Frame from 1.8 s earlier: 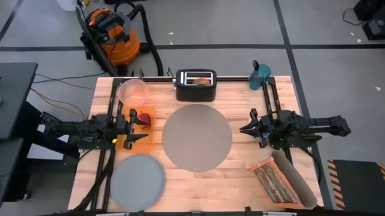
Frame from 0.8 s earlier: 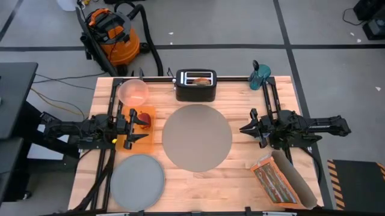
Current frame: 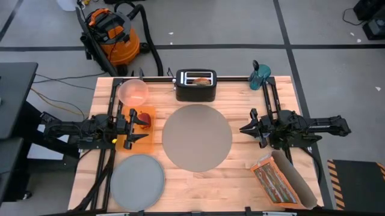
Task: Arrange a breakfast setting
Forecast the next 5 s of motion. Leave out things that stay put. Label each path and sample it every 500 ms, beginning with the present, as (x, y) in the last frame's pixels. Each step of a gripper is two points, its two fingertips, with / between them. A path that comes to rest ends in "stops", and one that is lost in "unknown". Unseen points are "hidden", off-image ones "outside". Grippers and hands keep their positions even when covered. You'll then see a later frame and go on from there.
robot's left gripper: (150, 125)/(149, 135) (150, 125)/(149, 135) (150, 125)/(149, 135) (144, 119)/(138, 125) (138, 105)/(132, 108) (171, 129)/(168, 131) (179, 172)/(184, 177) (157, 199)/(165, 203) (162, 196)/(168, 200) (159, 189)/(164, 192) (161, 190)/(166, 193)

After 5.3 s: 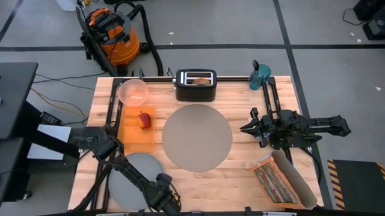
gray plate: (137, 181) (149, 186) (161, 191) (173, 189) (176, 176) (179, 163) stops
robot's left gripper: (159, 192)/(164, 194) (161, 197)/(162, 197) (168, 215)/(168, 215) (168, 204)/(168, 205) (168, 182)/(168, 182) (169, 185)/(169, 186) (168, 182)/(167, 188) (185, 154)/(186, 162) (179, 95)/(183, 100) (162, 69)/(169, 73) (144, 71)/(153, 75)
robot's right gripper: (240, 130)/(240, 128) (241, 130)/(240, 128) (241, 130)/(240, 128) (241, 130)/(240, 128) (245, 123)/(244, 122) (249, 112)/(248, 111) (242, 113)/(242, 109) (244, 104)/(245, 100) (246, 113)/(245, 109) (239, 116)/(239, 111) (226, 108)/(227, 103)

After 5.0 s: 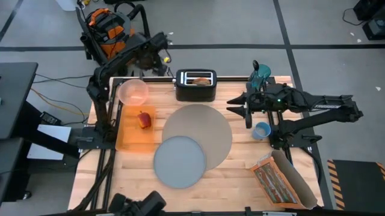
translucent pink bowl: (133, 93) (133, 93) (133, 93) (132, 92) (136, 93) (163, 100) (189, 107) (194, 115) (198, 123) (199, 127) (199, 128)
robot's left gripper: (144, 71)/(153, 75) (140, 93)/(148, 96) (143, 98)/(151, 100) (143, 99)/(145, 100) (146, 96)/(146, 96) (164, 108)/(164, 108) (187, 126)/(186, 126) (194, 137)/(193, 138) (191, 142)/(190, 143) stops
robot's right gripper: (226, 108)/(227, 103) (218, 101)/(220, 96) (209, 101)/(212, 97) (208, 100)/(210, 96) (208, 100)/(210, 96) (210, 105)/(212, 100) (223, 113)/(225, 108) (224, 118)/(226, 113) stops

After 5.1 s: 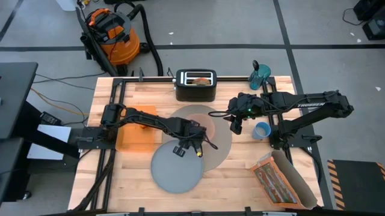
robot's left gripper: (192, 140)/(189, 144) (189, 136)/(187, 140) (185, 133)/(184, 137) (172, 111)/(173, 118) (133, 111)/(144, 115) (134, 111)/(143, 109) (139, 113)/(146, 111) (141, 114)/(143, 113) (143, 111)/(144, 111) (147, 100)/(148, 100) (174, 93)/(174, 93)
robot's right gripper: (224, 119)/(226, 113) (223, 117)/(225, 112) (221, 112)/(223, 106) (219, 97)/(223, 89) (218, 96)/(222, 88) (218, 93)/(223, 85) (218, 94)/(223, 85) (219, 94)/(223, 86) (219, 94)/(223, 86) (218, 94)/(223, 85) (216, 98)/(219, 87)

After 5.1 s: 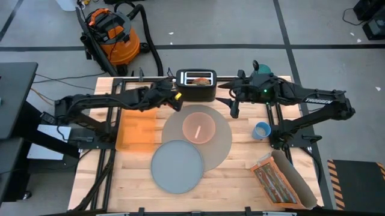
robot's left gripper: (177, 92)/(177, 93) (183, 93)/(183, 94) (182, 101)/(183, 101) (182, 107)/(183, 107) (181, 107)/(183, 108) (180, 103)/(184, 106) (174, 93)/(177, 96) (165, 87)/(169, 90) (170, 99)/(172, 102) (167, 102)/(168, 106) (162, 86)/(165, 90)
robot's right gripper: (216, 98)/(218, 87) (213, 101)/(215, 90) (213, 104)/(215, 92) (213, 103)/(215, 91) (213, 103)/(215, 91) (213, 98)/(216, 87) (234, 70)/(243, 67) (241, 68)/(252, 63) (240, 67)/(251, 64) (249, 67)/(258, 65) (253, 66)/(260, 65)

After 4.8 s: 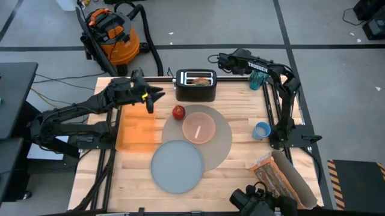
dark metal spoon: (256, 72) (256, 72) (256, 72) (256, 72) (255, 72) (255, 72) (256, 72) (257, 71) (250, 76) (234, 93) (229, 125)
robot's left gripper: (164, 90)/(166, 94) (162, 86)/(164, 90) (162, 87)/(164, 91) (162, 87)/(164, 91) (162, 88)/(164, 92) (160, 87)/(162, 91) (161, 90)/(163, 94) (165, 99)/(166, 103) (166, 104)/(167, 108) (168, 108)/(168, 112) (168, 108)/(168, 111)
robot's right gripper: (252, 68)/(260, 67) (255, 65)/(261, 65) (256, 65)/(260, 66) (259, 66)/(260, 66) (257, 67)/(258, 67) (259, 66)/(259, 66) (266, 60)/(267, 60) (275, 57)/(275, 57) (273, 51)/(273, 51) (239, 80)/(239, 80) (228, 116)/(228, 115)

